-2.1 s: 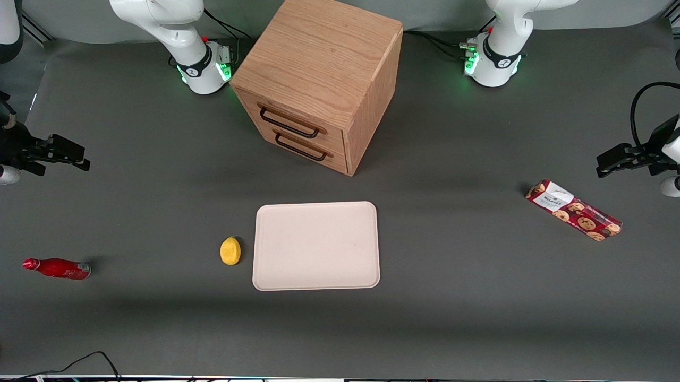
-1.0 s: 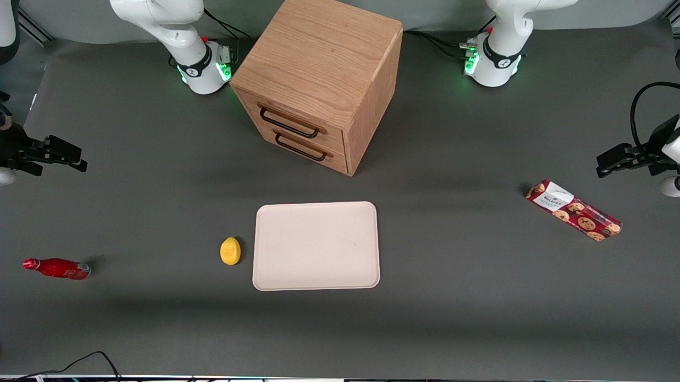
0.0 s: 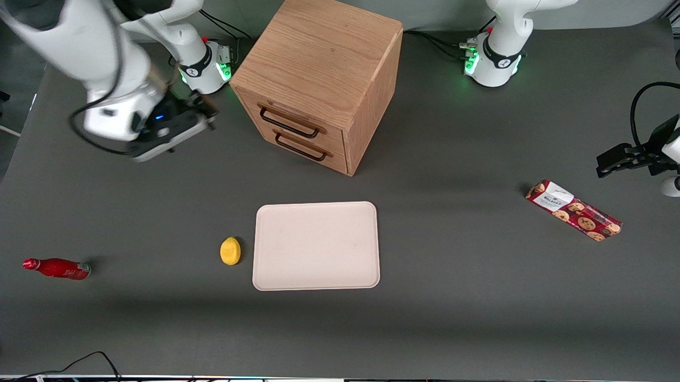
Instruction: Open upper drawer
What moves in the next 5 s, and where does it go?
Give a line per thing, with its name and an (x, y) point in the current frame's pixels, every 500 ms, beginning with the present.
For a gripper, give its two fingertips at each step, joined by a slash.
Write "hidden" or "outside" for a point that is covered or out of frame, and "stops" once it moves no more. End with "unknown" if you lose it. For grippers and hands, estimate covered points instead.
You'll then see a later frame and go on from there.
wooden upper drawer with black handle: (313, 84) (313, 84) (313, 84) (313, 84) (313, 84) (313, 84) (313, 84) (313, 84) (313, 84) (308, 93) (303, 102)
gripper: (172, 149)/(210, 128) (243, 125)/(273, 98) (259, 129)/(286, 101) (262, 147)/(285, 120) (267, 150)/(288, 124) (271, 151)/(291, 125) (275, 149)/(294, 124) (277, 151)/(295, 126) (277, 152)/(295, 128) (271, 165)/(289, 140) (269, 174)/(286, 150)

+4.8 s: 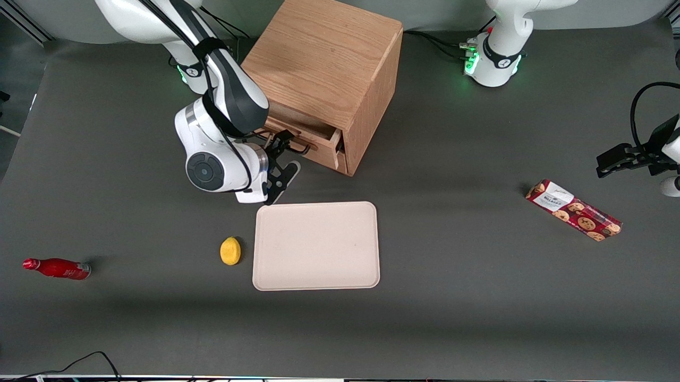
wooden upper drawer with black handle: (306, 97) (300, 107) (295, 115) (291, 122) (286, 130) (281, 138) (277, 145) (273, 151) (271, 155) stops
gripper: (271, 169)/(289, 144) (266, 180)/(283, 156) (260, 189)/(277, 164) (254, 198)/(270, 173) (247, 210)/(264, 185) (242, 219)/(259, 194) (237, 226)/(254, 200) (232, 232)/(249, 207) (229, 236)/(246, 210) (226, 239)/(243, 213) (221, 239)/(238, 212)

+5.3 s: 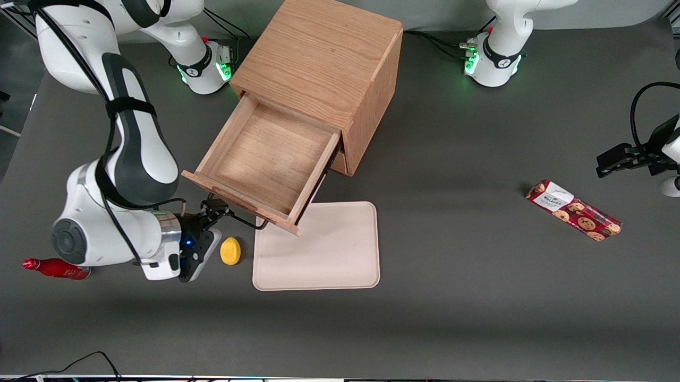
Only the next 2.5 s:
gripper: (214, 242)/(231, 214) (191, 241)/(212, 208) (159, 247)/(184, 213) (136, 209)/(175, 191) (85, 185)/(125, 179) (58, 169)/(98, 167)

